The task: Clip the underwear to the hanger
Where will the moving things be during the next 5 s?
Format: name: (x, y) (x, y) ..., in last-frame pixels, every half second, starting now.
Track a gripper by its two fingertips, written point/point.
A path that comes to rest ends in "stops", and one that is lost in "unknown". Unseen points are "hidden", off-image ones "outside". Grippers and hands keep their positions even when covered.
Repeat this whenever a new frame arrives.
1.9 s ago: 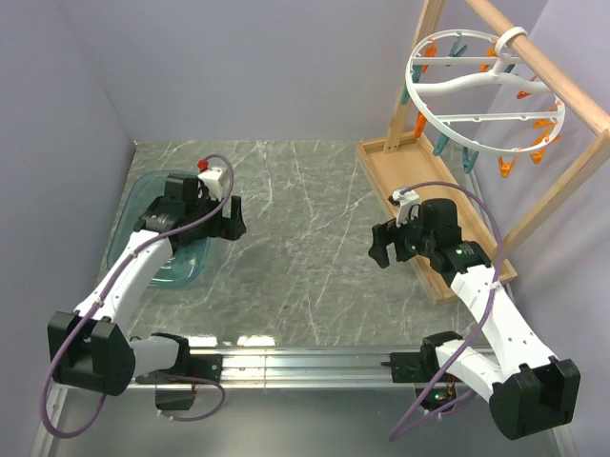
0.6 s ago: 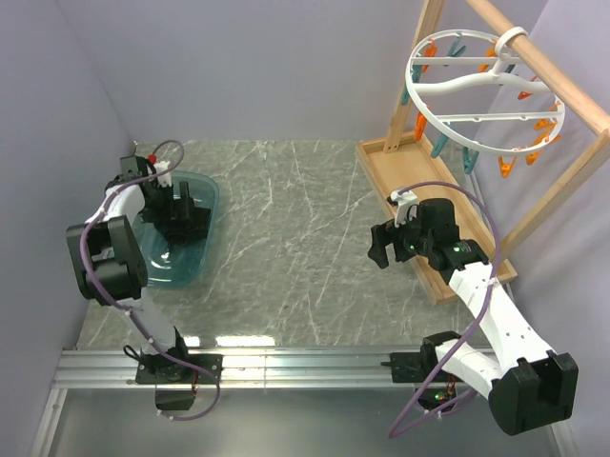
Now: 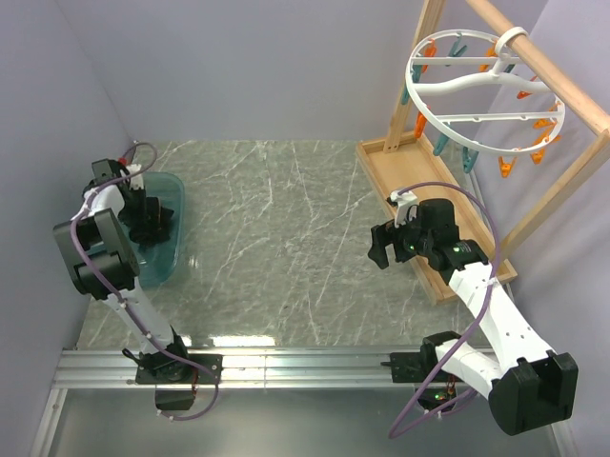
black striped underwear: (152, 225) (214, 187) (264, 225) (279, 269) (279, 269) (279, 269) (285, 258) (300, 224) (263, 257) (244, 275) (244, 276)
robot's left gripper: (146, 223)/(146, 223) (195, 153)/(195, 153) (270, 235)/(274, 238) (259, 221)/(271, 230) (295, 262)/(287, 285) (306, 273)/(290, 284) (300, 274)/(300, 274) (290, 182)/(290, 182) (263, 286)/(263, 286) (248, 321)/(248, 321) (250, 318)/(250, 318)
robot's right gripper: (370, 254)/(395, 240) (368, 255)/(394, 241) (366, 255)/(390, 239) (362, 259)/(383, 242) (346, 261)/(362, 249) (355, 252)/(373, 244) (358, 251)/(375, 242) (357, 245)/(375, 236) (354, 243)/(369, 234) (317, 238)/(328, 232) (262, 224)/(271, 222)

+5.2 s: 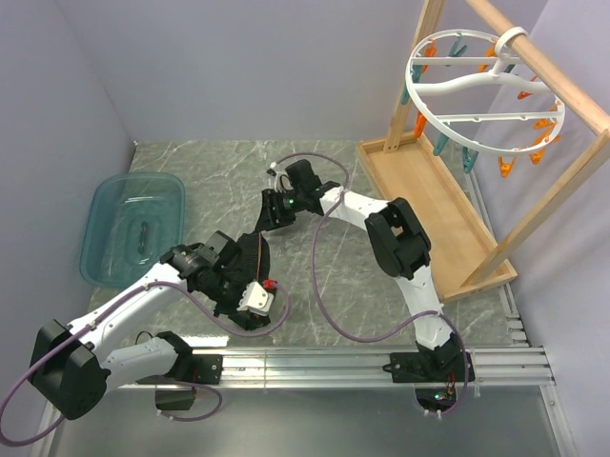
black striped underwear: (244, 276) (244, 276) (244, 276) (244, 276) (247, 276) (267, 260) (299, 240) (307, 279) stops
robot's left gripper: (251, 317)/(251, 317) (251, 316)/(251, 316) (252, 316)/(252, 316) (252, 316)/(252, 316) (251, 316)/(251, 316) (252, 263)/(252, 263) (256, 258)/(256, 258) (262, 263)/(264, 265) (240, 228)/(247, 246) (268, 277)/(258, 297) (264, 284)/(261, 286)
robot's right gripper: (255, 231)/(264, 230) (247, 234)/(256, 233) (249, 231)/(259, 229) (250, 231)/(258, 230) (255, 236)/(258, 235) (288, 204)/(288, 204) (353, 220)/(353, 220) (355, 248)/(358, 249) (354, 232)/(370, 221) (366, 241)/(375, 226) (370, 239)/(379, 227)

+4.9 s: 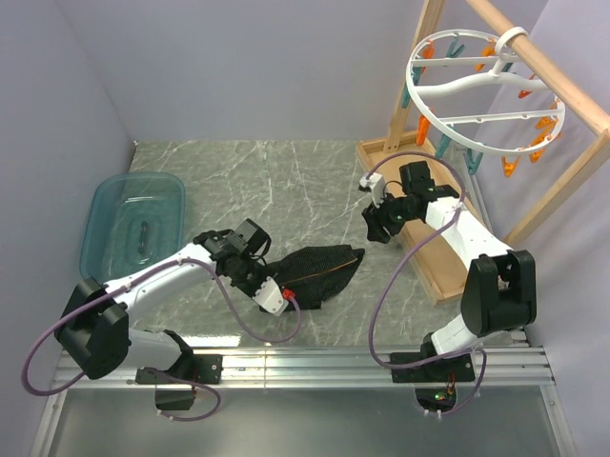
black striped underwear: (307, 277) (291, 271) (284, 268) (284, 268) (284, 268) (284, 268) (284, 268) (284, 268) (283, 267) (287, 249) (293, 249)
robot's left gripper: (264, 282)/(259, 289) (255, 250)/(255, 250) (252, 242)/(252, 242) (254, 239)/(254, 239) (254, 239)/(254, 239) (255, 238)/(255, 238) (255, 237)/(255, 237) (254, 237)/(254, 237) (251, 236)/(251, 236) (240, 205)/(240, 205) (234, 235)/(234, 235)
robot's right gripper: (369, 238)/(378, 225) (373, 235)/(382, 223) (364, 243)/(368, 228) (353, 253)/(352, 240) (343, 256)/(342, 244) (343, 258)/(340, 246) (342, 262)/(339, 253) (341, 264)/(337, 255) (332, 252)/(332, 252) (340, 225)/(340, 225) (362, 244)/(362, 244)

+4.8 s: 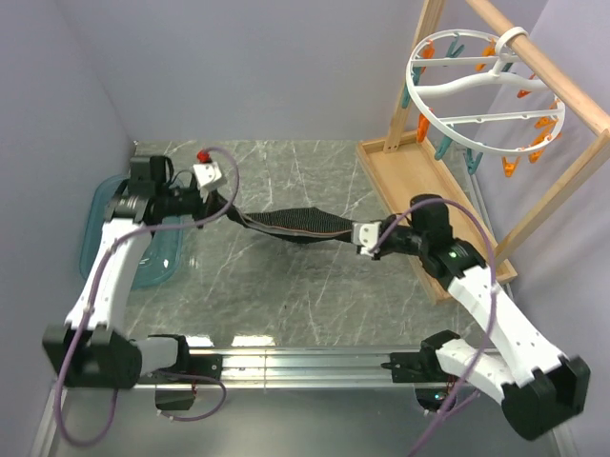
black striped underwear: (295, 225) (291, 285) (284, 277) (283, 275) (282, 273) (281, 271) (282, 268) (286, 262) stops
round white clip hanger: (485, 94) (485, 94) (485, 94) (485, 94) (485, 94) (485, 94) (485, 94) (485, 94) (483, 96) (490, 98) (498, 97)
robot's left gripper: (234, 209)/(234, 209) (238, 238)/(238, 238) (241, 226)/(241, 226) (239, 224)/(239, 224) (240, 221)/(240, 221) (242, 217)/(242, 217) (243, 216)/(243, 216) (233, 208)/(244, 209) (245, 135)/(268, 159) (327, 131)/(345, 158) (399, 136)/(410, 159)
robot's right gripper: (355, 229)/(355, 229) (354, 254)/(354, 253) (351, 238)/(355, 233) (338, 263)/(349, 255) (325, 232)/(336, 224) (342, 237)/(350, 225) (337, 243)/(338, 242) (344, 233)/(354, 225) (371, 205)/(386, 194) (378, 241)/(392, 226) (404, 231)/(426, 219)

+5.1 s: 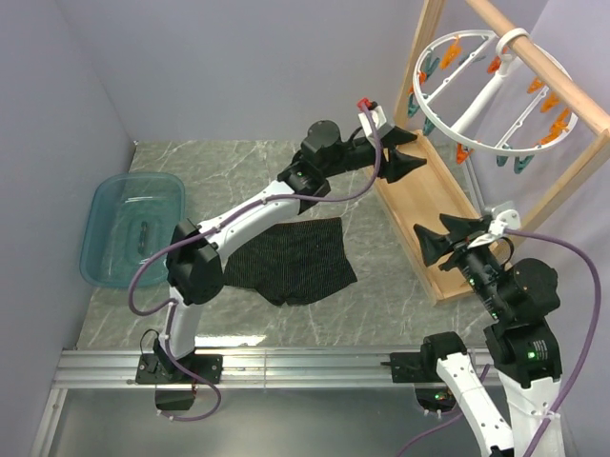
round white clip hanger: (495, 94) (494, 93) (494, 93) (492, 91) (493, 88) (492, 84) (490, 81) (488, 79) (487, 77) (496, 86) (500, 88)
robot's left gripper: (414, 137)/(424, 159) (434, 142)/(444, 161) (440, 137)/(447, 148) (440, 138)/(444, 144) (444, 147)/(449, 153) (442, 147)/(447, 154) (438, 147)/(443, 154) (436, 146)/(441, 154) (434, 145)/(439, 152) (442, 166)/(451, 186) (427, 150)/(440, 170)
robot's right gripper: (415, 222)/(439, 212) (438, 202)/(470, 200) (435, 177)/(462, 177) (448, 150)/(458, 152) (452, 145)/(459, 149) (453, 143)/(456, 145) (453, 143)/(453, 143) (448, 141)/(451, 143) (445, 140)/(447, 142) (439, 140)/(439, 140) (440, 142)/(440, 142)

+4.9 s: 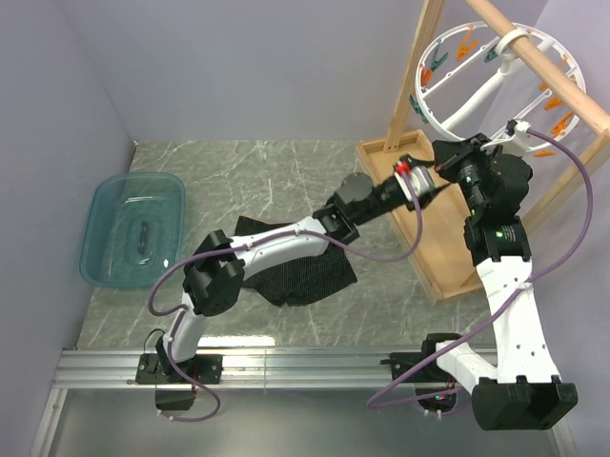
round white clip hanger: (500, 88) (497, 88) (495, 89) (495, 90) (494, 89) (492, 87) (492, 89) (491, 90) (488, 90) stops
robot's left gripper: (438, 162)/(449, 182) (417, 137)/(432, 157) (434, 128)/(446, 149) (432, 130)/(442, 144) (441, 138)/(445, 145) (446, 147)/(449, 153) (451, 146)/(455, 153) (452, 145)/(456, 151) (456, 148)/(460, 155) stops
robot's right gripper: (437, 141)/(437, 141) (445, 142)/(445, 142) (451, 143)/(451, 143) (449, 144)/(449, 144) (451, 145)/(452, 145) (456, 145)/(460, 146) (453, 144)/(461, 151) (453, 145)/(462, 154) (461, 155)/(471, 163) (457, 151)/(466, 160) (458, 150)/(459, 151)

